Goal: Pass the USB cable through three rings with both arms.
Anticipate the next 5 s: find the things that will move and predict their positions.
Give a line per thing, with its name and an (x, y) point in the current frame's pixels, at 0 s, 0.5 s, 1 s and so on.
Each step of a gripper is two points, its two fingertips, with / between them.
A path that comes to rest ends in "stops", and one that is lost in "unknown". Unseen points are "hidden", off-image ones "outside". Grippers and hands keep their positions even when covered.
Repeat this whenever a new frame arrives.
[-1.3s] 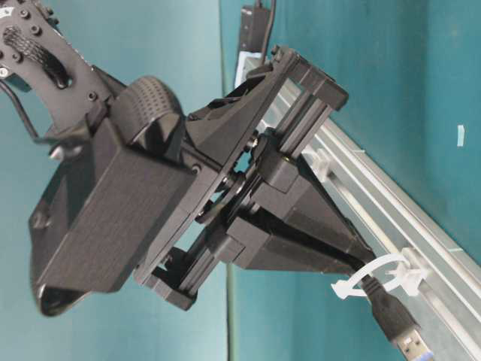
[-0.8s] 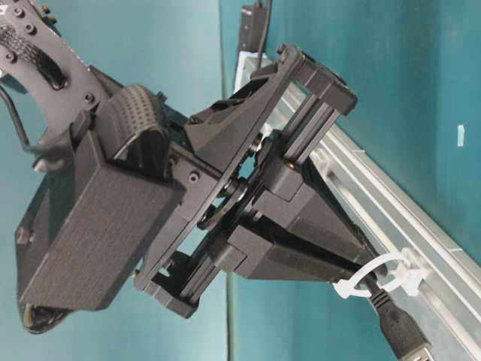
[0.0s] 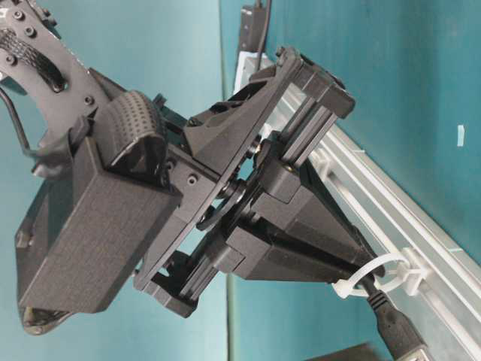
black USB cable: (317, 218) (317, 218) (316, 215) (316, 212) (314, 207) (312, 200) (304, 196) (302, 196) (299, 186) (310, 185) (310, 188)
left gripper: (383, 272)/(364, 285) (381, 271)/(362, 283) (381, 269)/(362, 281) (381, 269)/(362, 281) (383, 253)/(349, 282) (387, 226)/(329, 285) (303, 229)/(251, 264) (298, 179)/(250, 210) (278, 178)/(235, 201) (260, 190)/(222, 202) (241, 152)/(210, 161)
right gripper: (372, 345)/(410, 359) (387, 328)/(407, 331) (393, 314)/(396, 306) (397, 315)/(391, 300) (406, 327)/(397, 313) (418, 343)/(405, 330) outside outside outside outside outside

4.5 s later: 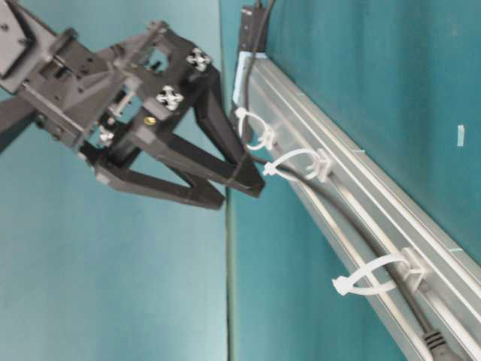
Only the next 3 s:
left gripper: (261, 191)/(222, 203) (241, 152)/(210, 161) outside outside outside outside outside

